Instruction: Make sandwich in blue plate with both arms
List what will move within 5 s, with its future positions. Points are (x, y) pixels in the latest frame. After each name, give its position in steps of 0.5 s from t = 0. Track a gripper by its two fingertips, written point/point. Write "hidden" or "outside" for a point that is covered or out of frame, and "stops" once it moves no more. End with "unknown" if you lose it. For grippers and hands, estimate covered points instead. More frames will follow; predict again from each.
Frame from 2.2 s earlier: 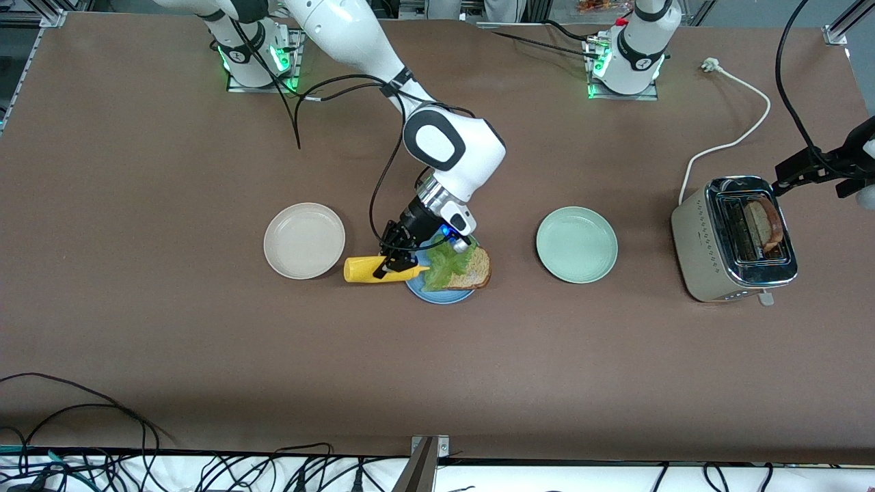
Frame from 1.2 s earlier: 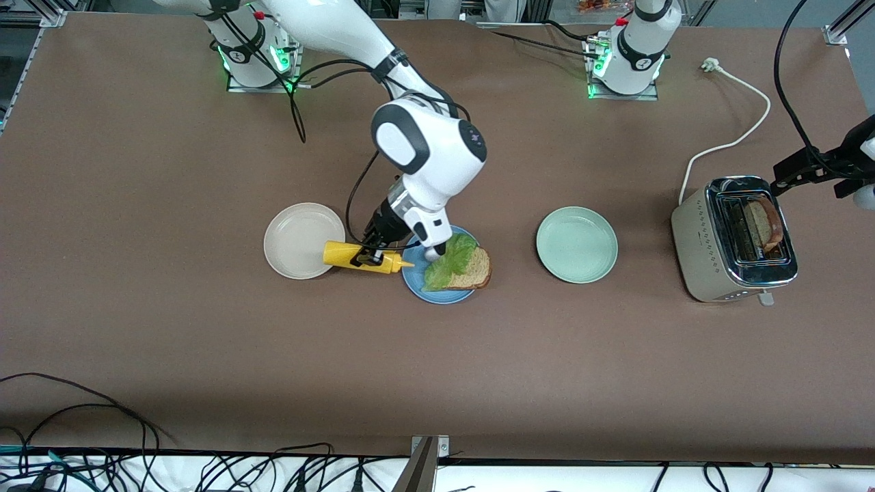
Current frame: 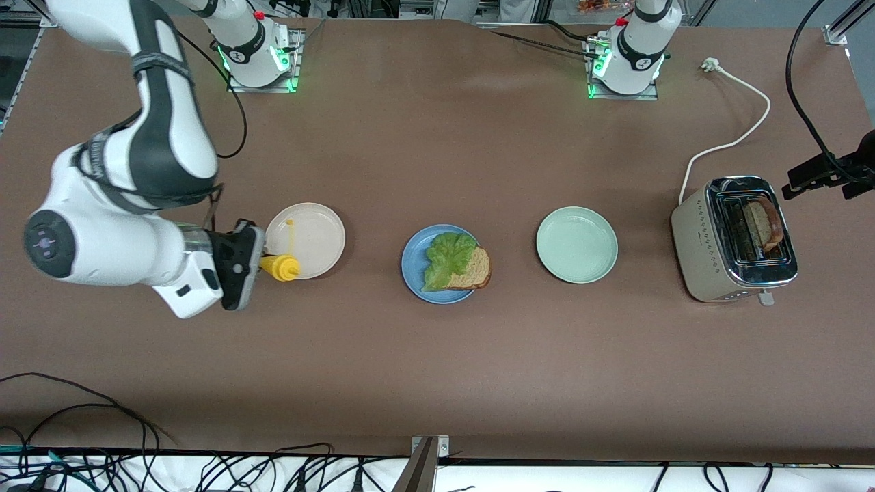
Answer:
yellow mustard bottle: (279, 267) (237, 253) (206, 240) (214, 231) stops
toasted bread slice: (760, 227) (760, 227) (760, 227) (760, 227) (760, 227) (761, 227) (772, 226) (775, 227) (711, 233) (586, 236) (491, 234)
robot's left gripper: (787, 193)/(843, 192) (782, 201)/(831, 197) (752, 210)/(795, 204) (744, 215)/(783, 208) (749, 208)/(763, 206) (757, 207)/(762, 207) (773, 202)/(778, 202) (786, 194)/(791, 194) (720, 201)/(725, 202) (592, 210)/(595, 211) (500, 213)/(503, 214)
robot's right gripper: (268, 266)/(270, 258) (222, 260)/(221, 255) (209, 243)/(208, 239) (221, 231)/(220, 228) (223, 234)/(222, 230) (228, 237)/(225, 229) (215, 251)/(204, 219) (169, 257)/(159, 218) (127, 260)/(128, 222) (89, 263)/(118, 236) (21, 240)/(67, 222)

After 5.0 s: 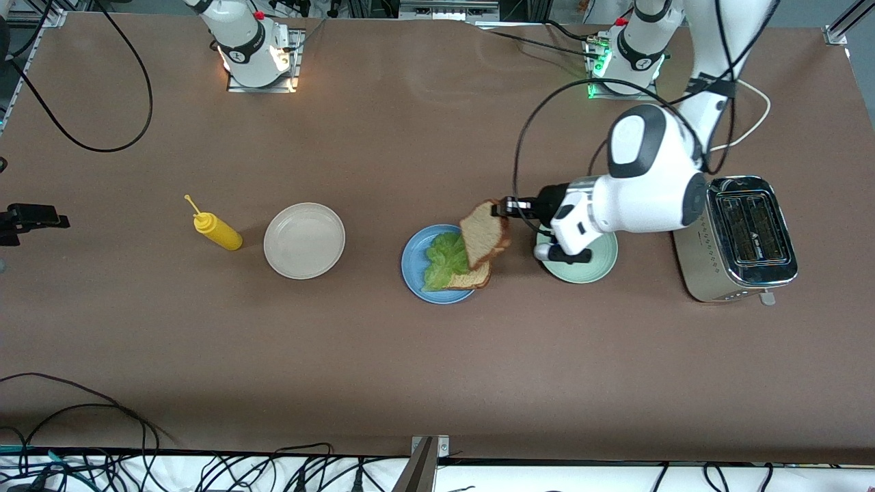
toasted bread slice: (484, 234) (446, 242) (439, 249) (438, 257) (439, 264) stops
robot's left gripper: (494, 211)/(497, 211) (453, 216)/(456, 217) (436, 226)/(438, 227) (439, 233)/(441, 233) (455, 250)/(463, 251) (464, 258)/(488, 263) (521, 266)/(549, 270) (594, 261)/(628, 270) (673, 235)/(718, 247) (733, 198)/(791, 208) (753, 169)/(814, 174)
robot's right gripper: (20, 239)/(66, 222) (48, 242)/(97, 240) (60, 206)/(111, 202) (70, 202)/(121, 196) (46, 191)/(97, 186) (2, 173)/(54, 170) (4, 174)/(57, 170) (4, 173)/(57, 170) (7, 173)/(63, 168) (16, 168)/(75, 163) (63, 178)/(119, 174)

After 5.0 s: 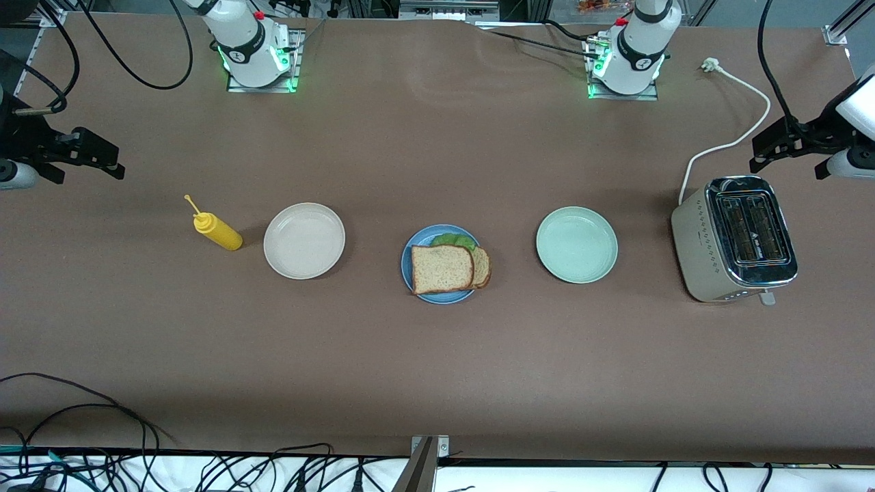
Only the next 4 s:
robot's left gripper: (753, 167)/(815, 173) (758, 164)/(819, 168) (781, 161)/(845, 163) (778, 160)/(842, 163) (778, 160)/(842, 163) (768, 159)/(832, 163) stops
robot's right gripper: (63, 178)/(119, 174) (56, 173)/(113, 171) (44, 169)/(102, 168) (47, 168)/(104, 167) (46, 168)/(104, 167) (47, 168)/(104, 166) (47, 168)/(104, 166) (37, 167)/(96, 166) (37, 167)/(96, 166)

